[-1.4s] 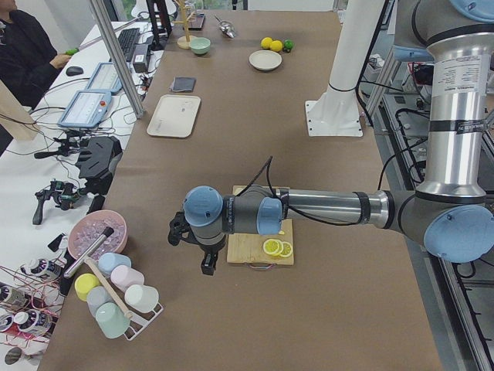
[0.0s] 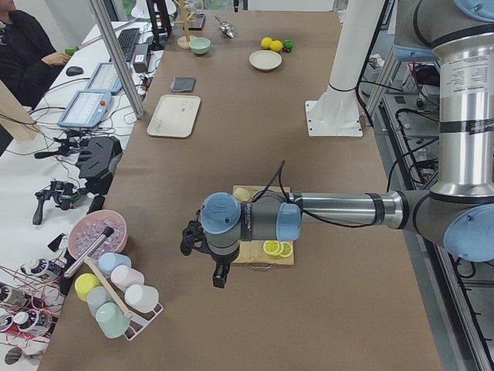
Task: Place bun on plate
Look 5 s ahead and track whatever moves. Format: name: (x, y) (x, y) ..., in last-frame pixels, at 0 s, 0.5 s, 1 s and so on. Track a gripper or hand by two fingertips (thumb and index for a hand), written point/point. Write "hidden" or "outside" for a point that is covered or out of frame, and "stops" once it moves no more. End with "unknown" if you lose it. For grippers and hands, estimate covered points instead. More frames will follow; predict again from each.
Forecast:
round cream plate: (266, 60) (266, 60) (266, 60) (266, 60) (266, 60) (266, 60) (266, 60) (265, 61) (265, 62) (260, 70) (253, 81)
person's hand: (64, 55)/(70, 57) (71, 55)/(77, 54) (78, 55)/(84, 50) (104, 46)/(110, 42) (119, 41)/(127, 39) (92, 58)/(98, 57) (64, 75)/(69, 74) (49, 85)/(52, 84) outside outside outside
robot's left gripper: (222, 281)/(230, 252) (223, 277)/(231, 249) (222, 271)/(230, 243) (223, 259)/(232, 232) (220, 240)/(229, 214) (218, 229)/(226, 204) (220, 223)/(228, 199) (222, 221)/(229, 198) (222, 221)/(229, 198) (222, 219)/(228, 196) (226, 212)/(229, 191)
robot's right gripper: (237, 13)/(236, 8) (238, 13)/(237, 9) (239, 13)/(238, 9) (241, 18)/(239, 15) (247, 32)/(244, 28) (253, 44)/(250, 40) (256, 50)/(253, 46) (261, 57)/(257, 54) (260, 58)/(259, 57) (257, 59)/(257, 58) (248, 68)/(248, 68)

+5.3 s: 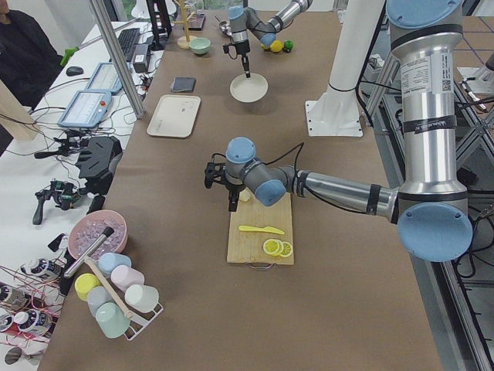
round cream plate: (249, 87) (249, 99) (250, 110) (251, 120) stops
small pale bun: (242, 195) (242, 195) (242, 195) (242, 195) (243, 196) (243, 196) (235, 168) (229, 137) (240, 124) (246, 118) (247, 121)
robot's left gripper: (232, 209)/(234, 188) (245, 203)/(248, 184) (249, 202)/(254, 185) (240, 202)/(249, 187) (235, 204)/(244, 191) (237, 201)/(242, 193) (235, 185)/(239, 180) (224, 140)/(226, 134) (240, 118)/(241, 113) (245, 121)/(247, 117) (246, 124)/(247, 118)
robot's right gripper: (248, 79)/(248, 79) (250, 96)/(250, 96) (249, 105)/(249, 105) (252, 110)/(252, 109) (253, 111)/(253, 110) (248, 109)/(250, 105) (235, 92)/(239, 88) (226, 67)/(230, 65) (228, 53)/(230, 50) stops

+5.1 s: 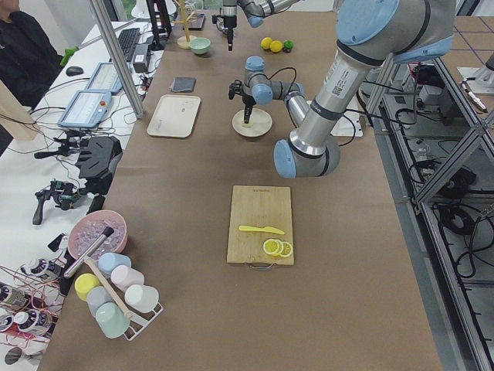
robot's left gripper: (246, 124)/(248, 118) (240, 125)/(243, 115) (216, 149)/(224, 136) (198, 214)/(209, 195) (199, 248)/(208, 225) (202, 252)/(211, 228) (203, 250)/(212, 226) (207, 251)/(217, 227) stops
robot's right gripper: (231, 52)/(231, 48) (231, 48)/(232, 45) (230, 35)/(229, 31) (235, 16)/(232, 12) (236, 14)/(234, 9) stops

